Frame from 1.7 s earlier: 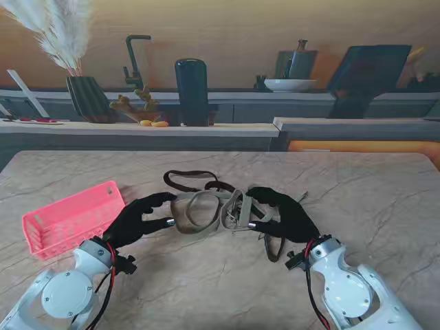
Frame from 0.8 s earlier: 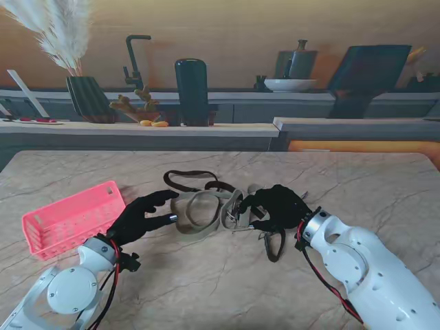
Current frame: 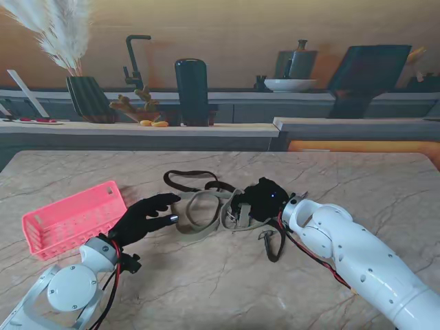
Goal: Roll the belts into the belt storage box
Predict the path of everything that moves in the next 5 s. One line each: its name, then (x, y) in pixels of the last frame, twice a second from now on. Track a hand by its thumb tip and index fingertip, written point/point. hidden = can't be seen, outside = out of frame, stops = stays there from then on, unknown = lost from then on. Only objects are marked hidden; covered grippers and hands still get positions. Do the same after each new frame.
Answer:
left hand: (177, 219)/(181, 198) (178, 219)/(181, 198) (179, 217)/(181, 197) (181, 212)/(182, 192) (196, 207)/(202, 189) (209, 203)/(212, 186) (222, 199)/(222, 184) (225, 200)/(225, 185) stops
right hand: (247, 217)/(233, 212) (251, 218)/(240, 216) (252, 216)/(245, 216) (249, 207)/(242, 201) (245, 196)/(242, 188) (241, 194)/(239, 184) (236, 191)/(235, 181) (227, 196)/(228, 185) (224, 199)/(225, 188) (227, 200)/(226, 186) (231, 201)/(228, 179)

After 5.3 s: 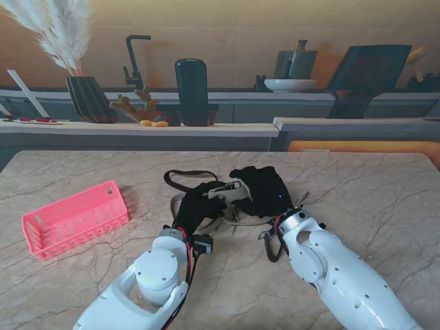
grey fabric belt: (218, 206) (217, 206) (217, 207) (219, 210) (220, 213) (221, 216) stops
left hand: (223, 198)/(227, 185) (221, 197)/(224, 184) (221, 197)/(225, 184) (226, 203)/(228, 189) (231, 211)/(229, 199) (232, 217)/(227, 207) (230, 211)/(226, 211) (233, 208)/(230, 219) (241, 223)/(229, 230) (239, 234)/(228, 242) (239, 233)/(230, 227)
right hand: (233, 202)/(230, 175) (238, 202)/(234, 171) (232, 200)/(224, 181) (235, 203)/(229, 188) (239, 213)/(232, 198) (240, 222)/(233, 206) (242, 226)/(232, 210) (243, 231)/(232, 214) (243, 234)/(232, 214) (244, 234)/(232, 216) (245, 227)/(233, 211)

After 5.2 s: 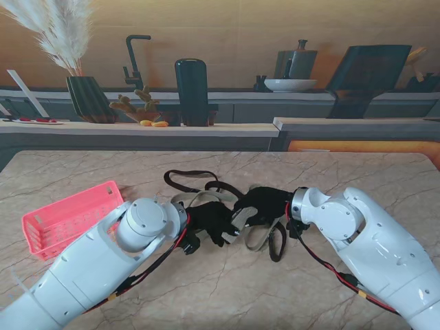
grey fabric belt: (222, 219) (221, 214) (220, 210) (220, 211) (220, 211) (220, 209) (220, 204) (218, 202) (217, 203) (217, 205) (217, 208)
left hand: (239, 233)/(230, 221) (239, 224)/(230, 210) (239, 217)/(230, 201) (241, 219)/(231, 202) (243, 220)/(232, 204) (242, 220)/(233, 205) (232, 211)/(224, 199) (229, 200)/(222, 183) (235, 199)/(224, 180) (235, 204)/(224, 186) (230, 211)/(225, 194)
right hand: (245, 224)/(233, 210) (244, 206)/(240, 188) (242, 192)/(245, 172) (238, 202)/(242, 185) (234, 209)/(239, 194) (234, 203)/(238, 188) (236, 191)/(238, 176) (231, 187)/(234, 172) (226, 189)/(227, 174) (228, 194)/(228, 179) (238, 204)/(231, 184)

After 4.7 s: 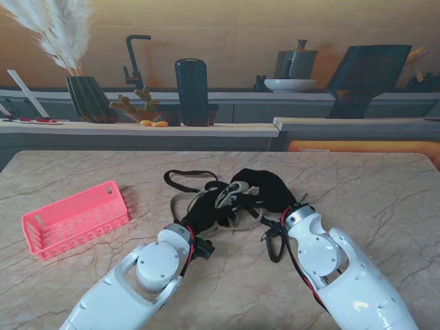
left hand: (234, 208)/(226, 189) (227, 214)/(223, 197) (227, 215)/(225, 197) (228, 215)/(226, 196) (228, 215)/(228, 196) (234, 198)/(224, 181) (232, 191)/(223, 176) (234, 192)/(222, 177) (236, 193)/(221, 178) (233, 189)/(223, 174) (232, 186)/(225, 171)
right hand: (232, 198)/(230, 183) (243, 209)/(232, 185) (241, 209)/(231, 187) (239, 209)/(230, 190) (238, 210)/(230, 192) (240, 193)/(237, 178) (240, 188)/(239, 173) (238, 189)/(236, 173) (237, 190)/(234, 173) (233, 196)/(231, 176) (230, 200)/(228, 178)

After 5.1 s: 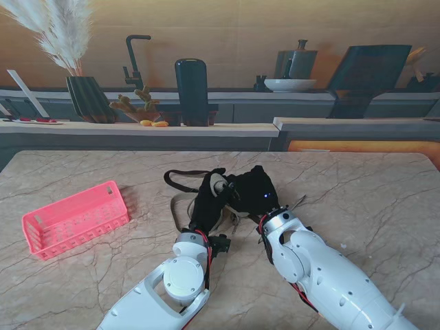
left hand: (232, 185)/(225, 170) (236, 188)/(230, 171) (233, 187)/(228, 172) (235, 187)/(227, 170) (237, 188)/(226, 167) (236, 189)/(225, 170) (231, 189)/(219, 176) (227, 188)/(215, 179) (226, 189)/(217, 180) (228, 190)/(223, 181) (235, 199)/(234, 188)
right hand: (229, 200)/(228, 178) (232, 201)/(232, 179) (234, 197)/(237, 176) (234, 197)/(237, 174) (234, 197)/(236, 172) (230, 202)/(229, 175) (224, 205)/(222, 179) (218, 212)/(217, 184) (218, 220)/(218, 194) (228, 223)/(223, 206) (240, 221)/(233, 215)

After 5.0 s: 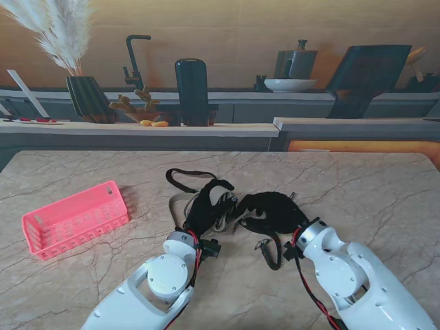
grey fabric belt: (211, 208) (212, 211) (213, 214) (213, 216) (212, 218) (213, 216) (215, 210) (219, 206) (219, 211) (219, 215) (219, 216)
left hand: (235, 199)/(234, 188) (237, 208)/(234, 190) (239, 212)/(230, 191) (238, 214)/(229, 194) (236, 216)/(229, 196) (235, 208)/(231, 191) (237, 202)/(233, 186) (239, 209)/(228, 194) (239, 219)/(226, 206) (239, 225)/(226, 209) (239, 224)/(226, 209)
right hand: (240, 221)/(233, 215) (249, 216)/(236, 196) (244, 216)/(226, 190) (237, 216)/(219, 193) (235, 218)/(218, 195) (234, 212)/(219, 192) (236, 204)/(227, 186) (241, 197)/(236, 182) (241, 203)/(233, 188) (240, 214)/(229, 195) (237, 215)/(228, 198)

